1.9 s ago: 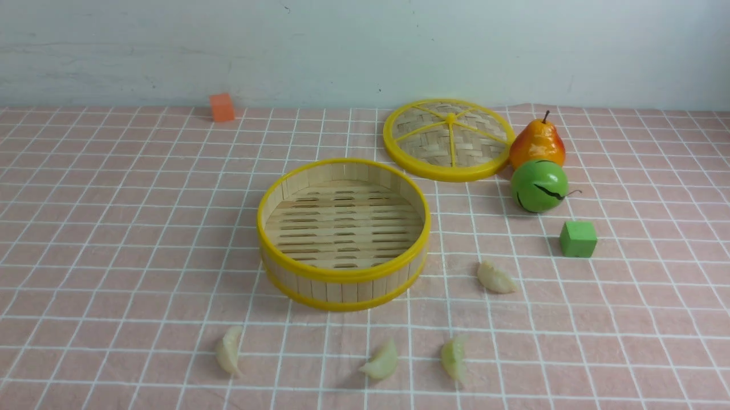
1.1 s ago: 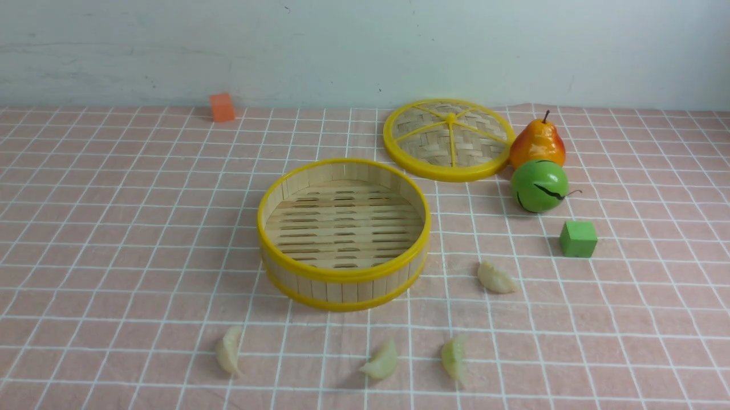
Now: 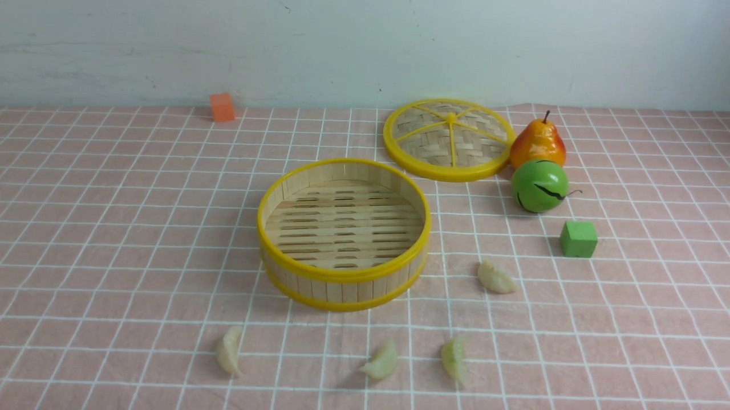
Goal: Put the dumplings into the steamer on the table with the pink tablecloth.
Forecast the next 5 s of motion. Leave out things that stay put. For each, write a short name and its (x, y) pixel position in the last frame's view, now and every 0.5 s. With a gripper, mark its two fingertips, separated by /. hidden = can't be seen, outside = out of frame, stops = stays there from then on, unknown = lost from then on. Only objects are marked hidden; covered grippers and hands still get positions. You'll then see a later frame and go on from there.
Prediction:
pale dumpling: (230, 351) (230, 351) (230, 351) (230, 351) (230, 351) hidden hidden (255, 308) (344, 239) (369, 221) (374, 218)
robot's left gripper: outside outside outside/(50, 400) (49, 361)/(52, 358) (113, 402)/(113, 402) (173, 363)/(217, 365) (212, 359)/(245, 359) (242, 258)/(260, 260) (350, 219)/(366, 222) (356, 221)/(389, 224) (355, 170)/(403, 180)
robot's right gripper: outside outside outside outside (612, 373)/(612, 373) outside outside outside (694, 407)/(697, 402) outside outside

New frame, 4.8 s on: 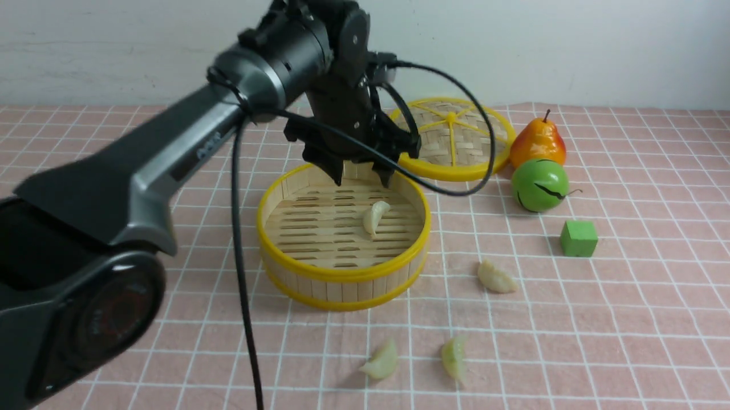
pale green dumpling: (381, 361) hidden hidden hidden hidden hidden hidden (294, 213) stops
green dumpling: (454, 359) (454, 359) (454, 359) (454, 359) (454, 359) (454, 359) (454, 359) (454, 359) (454, 359) (460, 362) (439, 305)
robot's left gripper: (346, 175)/(390, 182) (354, 283)/(393, 317) (358, 353)/(390, 389) (371, 351)/(390, 364) (309, 188)/(330, 194) (287, 213)/(307, 215) (269, 139)/(303, 141) (164, 37)/(164, 37) (43, 316)/(43, 316) outside outside
robot's right gripper: outside outside (720, 365)/(727, 356) (715, 374)/(722, 364) (654, 378)/(661, 367) (590, 408)/(597, 397) (568, 379)/(575, 369) (516, 329)/(529, 317) (436, 357)/(492, 329) (424, 364)/(466, 351) (446, 348)/(464, 337)

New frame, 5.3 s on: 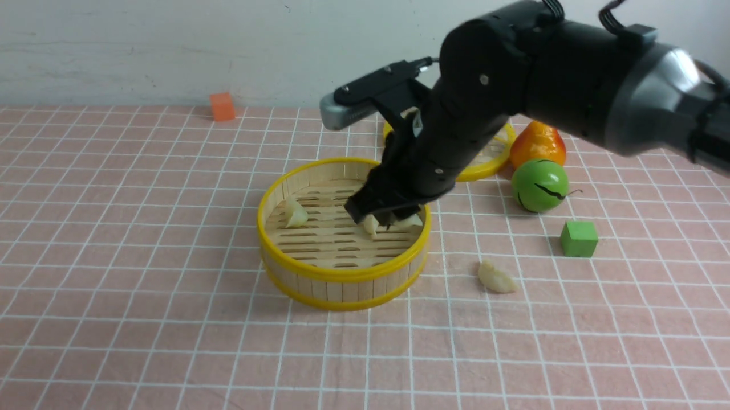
green dumpling: (404, 219) (347, 259) (340, 253) (340, 253) (340, 253) (340, 253) (340, 253) (340, 253) (339, 252) (332, 248) (332, 248)
pale dumpling: (496, 278) (496, 278) (496, 278) (496, 278) (496, 278) hidden hidden hidden hidden (335, 212) (335, 212)
robot's left gripper: outside outside outside outside outside outside outside (8, 404)/(14, 405) (3, 402)/(11, 403) outside outside
robot's right gripper: (379, 217)/(396, 206) (327, 265)/(343, 251) (325, 189)/(361, 162) (471, 154)/(514, 121) (503, 282)/(533, 256) (473, 301)/(495, 280) (439, 227)/(450, 215) (330, 205)/(342, 195) (323, 225)/(341, 211) (325, 159)/(358, 135) (424, 59)/(424, 59)

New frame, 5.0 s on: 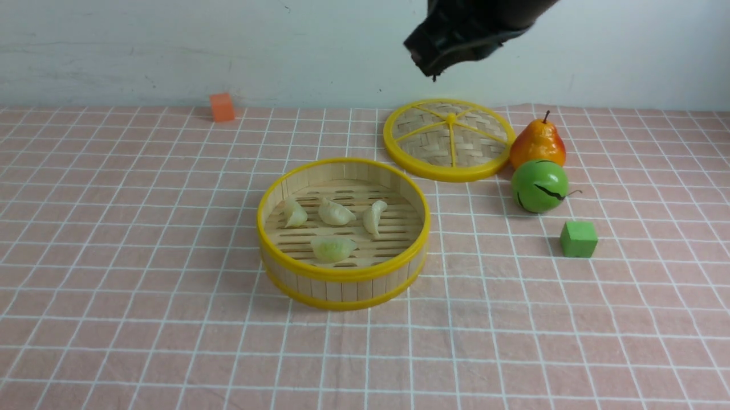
robot's right gripper: (424, 59)/(424, 59) (566, 139)/(566, 139) (709, 250)/(710, 248) (714, 326)/(715, 324) outside outside outside stops

